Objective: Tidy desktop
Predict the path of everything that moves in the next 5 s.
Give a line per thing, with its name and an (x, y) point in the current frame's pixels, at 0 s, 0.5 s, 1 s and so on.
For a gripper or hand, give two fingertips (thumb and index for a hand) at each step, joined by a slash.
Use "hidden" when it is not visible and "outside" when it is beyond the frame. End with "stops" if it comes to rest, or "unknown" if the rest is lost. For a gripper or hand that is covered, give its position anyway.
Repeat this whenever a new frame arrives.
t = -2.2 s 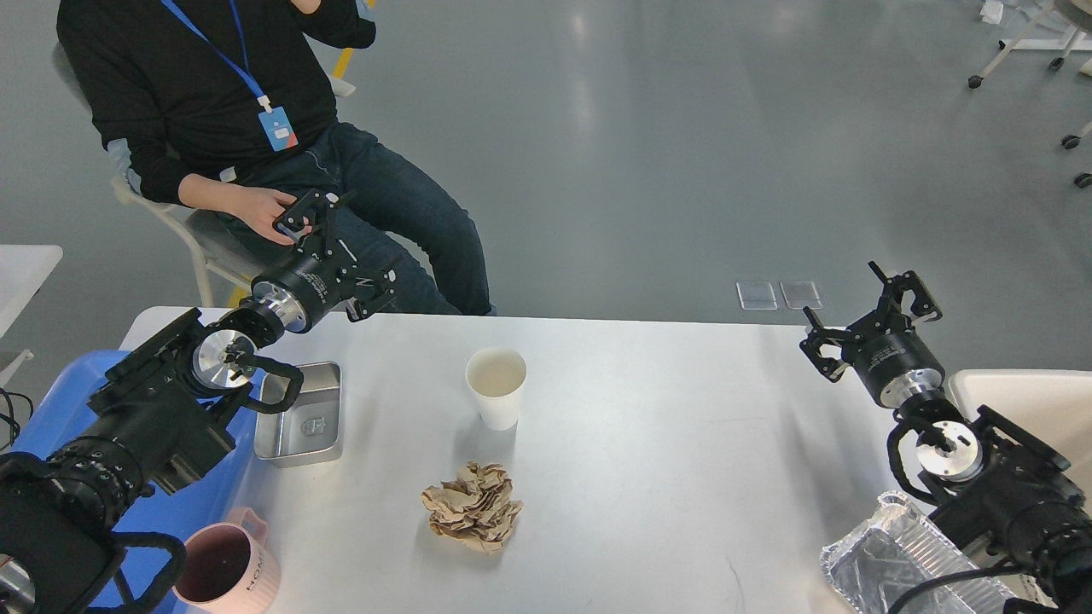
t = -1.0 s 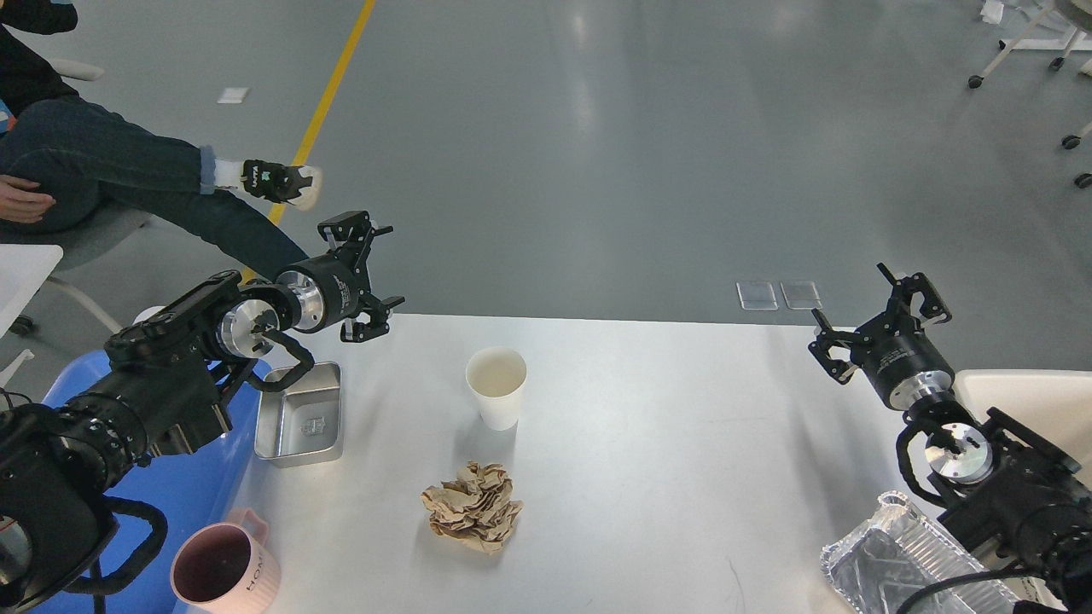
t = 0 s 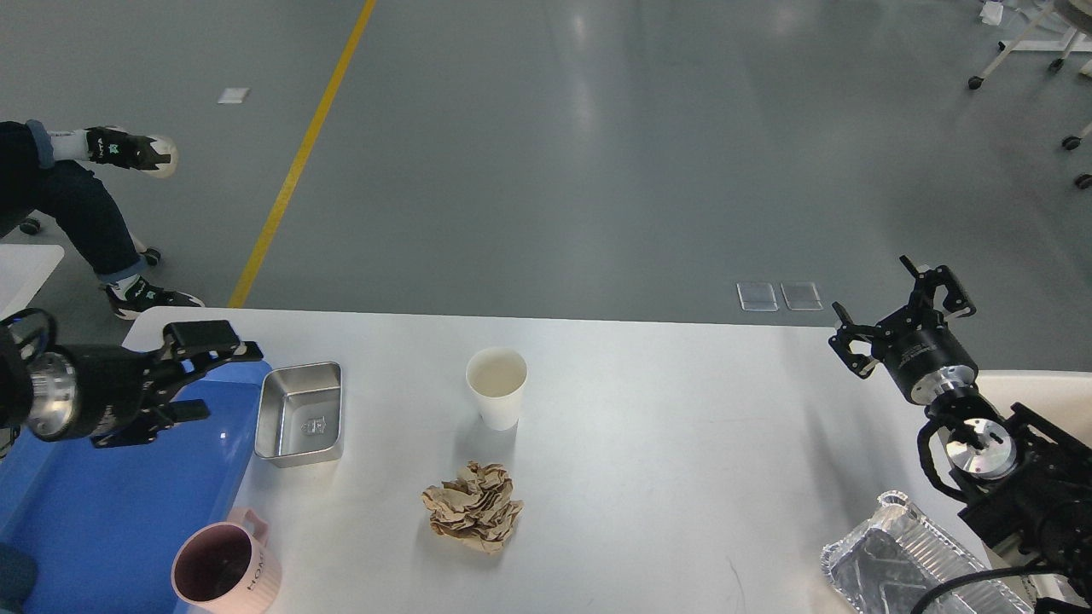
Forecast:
human hand: outside outside outside outside (21, 117)/(35, 126) (47, 114)/(66, 130) (56, 114)/(75, 131) outside outside outside outside
robot's left gripper: (256, 353)/(207, 406) outside outside outside (122, 499)/(32, 529) (202, 522)/(120, 544) (211, 542)/(130, 561) (231, 551)/(152, 567) (220, 565)/(148, 578) (202, 584)/(196, 585) (207, 575)/(207, 575)
robot's right gripper: (897, 255)/(837, 298) (897, 254)/(837, 296) (901, 255)/(841, 298) (916, 259)/(855, 302) (931, 261)/(870, 305) (931, 267)/(870, 310) (929, 267)/(869, 310) (931, 269)/(870, 312) stops

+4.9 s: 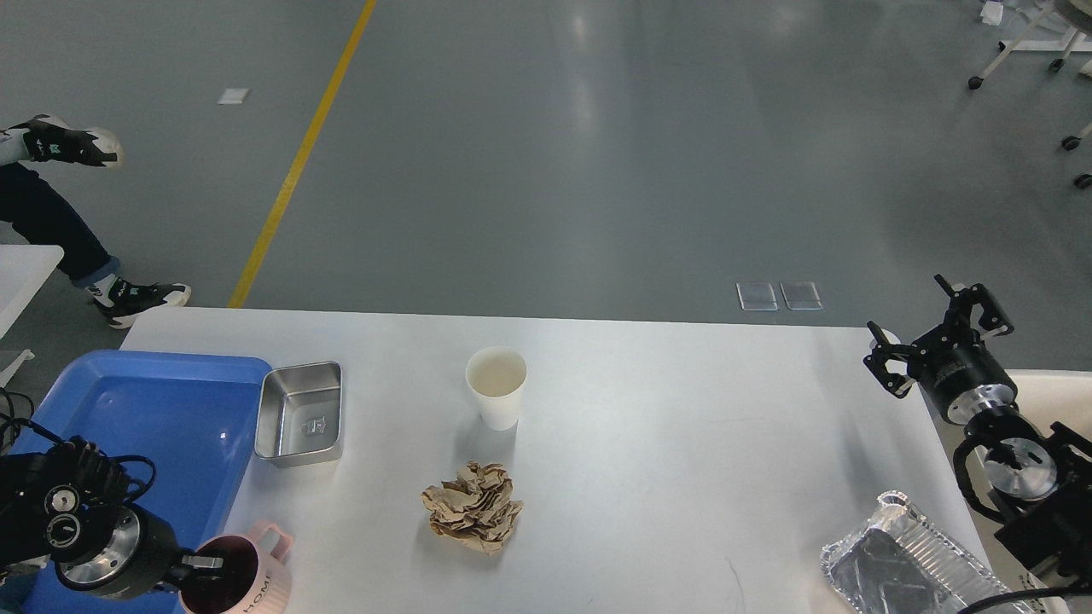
pink HOME mug: (237, 573) (183, 522) (84, 445) (18, 443) (48, 535) (70, 567) (96, 573) stops
robot's left gripper: (204, 584)/(204, 584) (193, 526)/(193, 526) (38, 449)/(38, 449) outside (10, 550)/(10, 550) (33, 591)/(33, 591) (88, 590)/(42, 607) (87, 572)/outside (117, 487)/(47, 524) outside outside

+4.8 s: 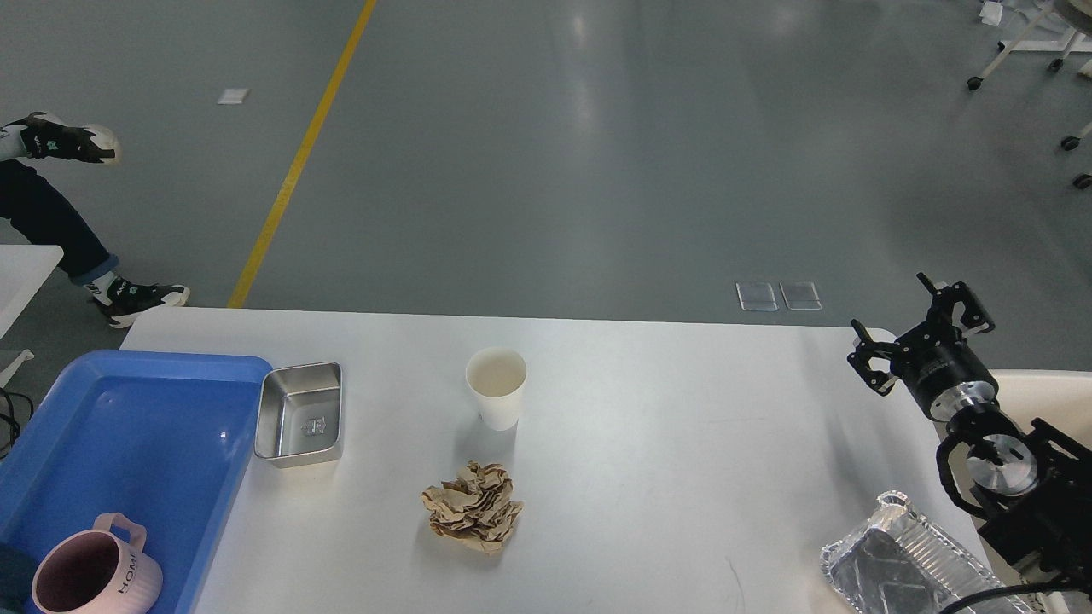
small steel container: (300, 413) (300, 413) (300, 413) (300, 413) (300, 413) (300, 413) (308, 410) (311, 402) (268, 382) (56, 377) hidden
robot's left gripper: outside outside (178, 365)/(114, 401) (241, 390)/(181, 427) (281, 402)/(227, 435) (302, 418)/(262, 441) (291, 435)/(279, 441) (297, 449)/(296, 450) (242, 419)/(242, 419) (29, 423)/(29, 423) outside

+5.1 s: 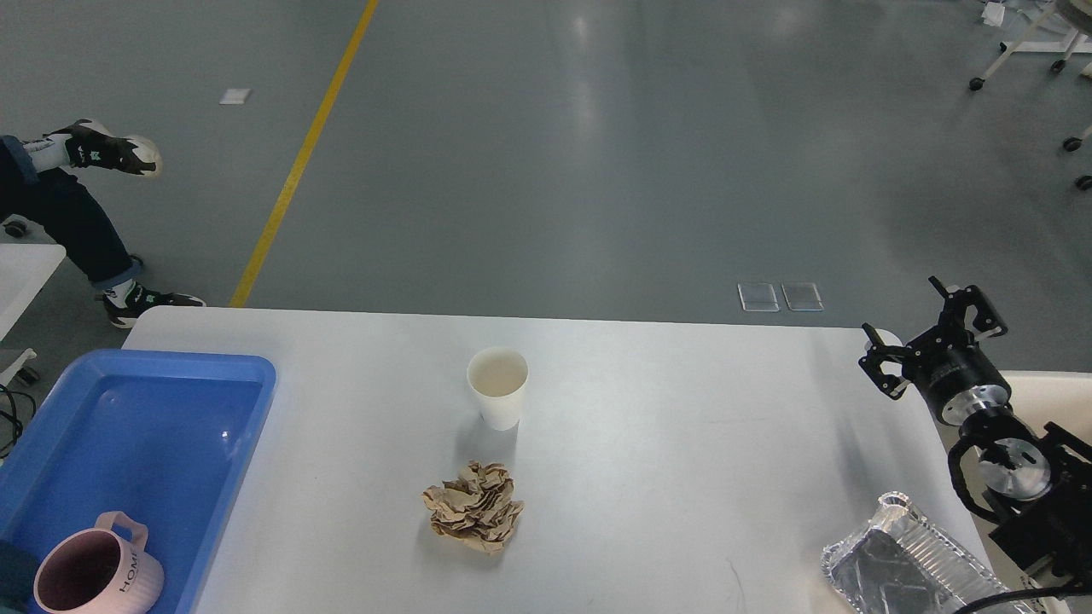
small steel container: hidden (87, 310) (122, 409) (123, 420) (123, 429) stops
robot's left gripper: outside (81, 369)/(81, 370) (127, 459)/(127, 459) (104, 475)/(104, 475) (118, 457)/(109, 491) (133, 375)/(124, 447) (173, 198)/(205, 272) (221, 171)/(299, 208) (234, 219)/(307, 237) (290, 281)/(354, 309) (303, 304)/(364, 336)
robot's right gripper: (927, 276)/(867, 319) (922, 279)/(863, 322) (911, 280)/(854, 323) (904, 279)/(848, 323) (898, 281)/(842, 324) (898, 280)/(842, 324) (896, 271)/(839, 315) (877, 249)/(825, 298) (862, 251)/(816, 303) (828, 272)/(835, 331) (1038, 400)/outside

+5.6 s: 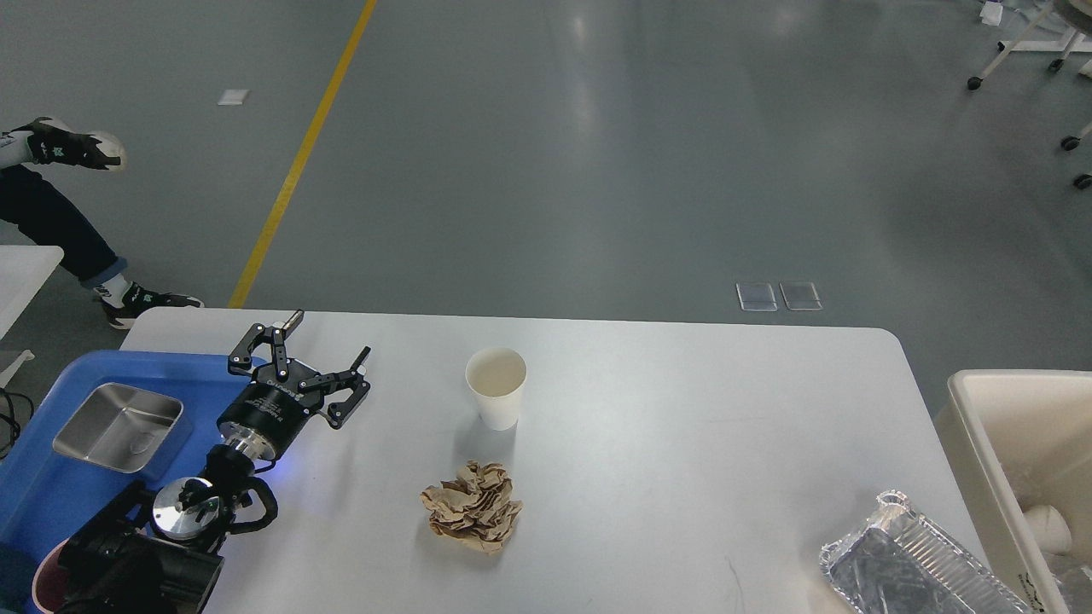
aluminium foil tray: (920, 576) (920, 576) (920, 576) (920, 576) (919, 576) (905, 571) (876, 549) (849, 498) (780, 419) (697, 417) (668, 437)
robot's left gripper: (311, 313)/(370, 347) (305, 319)/(364, 353) (305, 324)/(364, 358) (306, 326)/(365, 358) (303, 328)/(362, 360) (298, 333)/(357, 365) (289, 338)/(349, 369) (253, 301)/(316, 334) (228, 292)/(292, 326) (232, 279)/(283, 327) (237, 279)/(286, 329)
robot's right gripper: outside outside outside outside outside outside outside (885, 553)/(885, 553) (830, 486)/(830, 486) (743, 430)/(743, 430) (726, 448)/(726, 448)

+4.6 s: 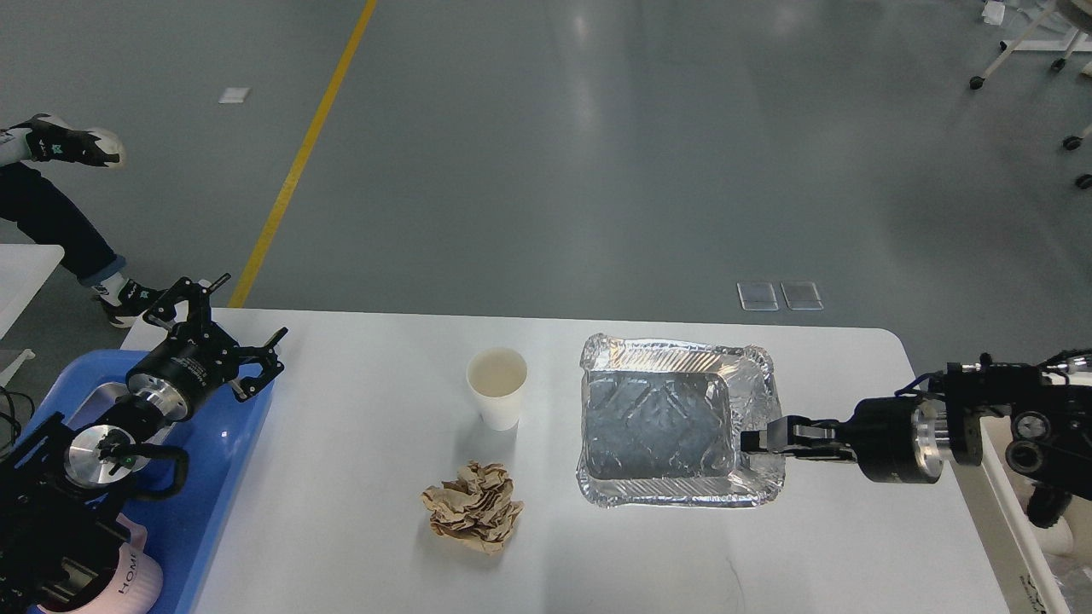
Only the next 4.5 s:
robot's left gripper: (235, 279)/(285, 328) (236, 280)/(285, 329) (245, 265)/(295, 315) (200, 270)/(237, 332) outside outside outside (14, 334)/outside (220, 326)/(166, 369) (360, 305)/(307, 338)

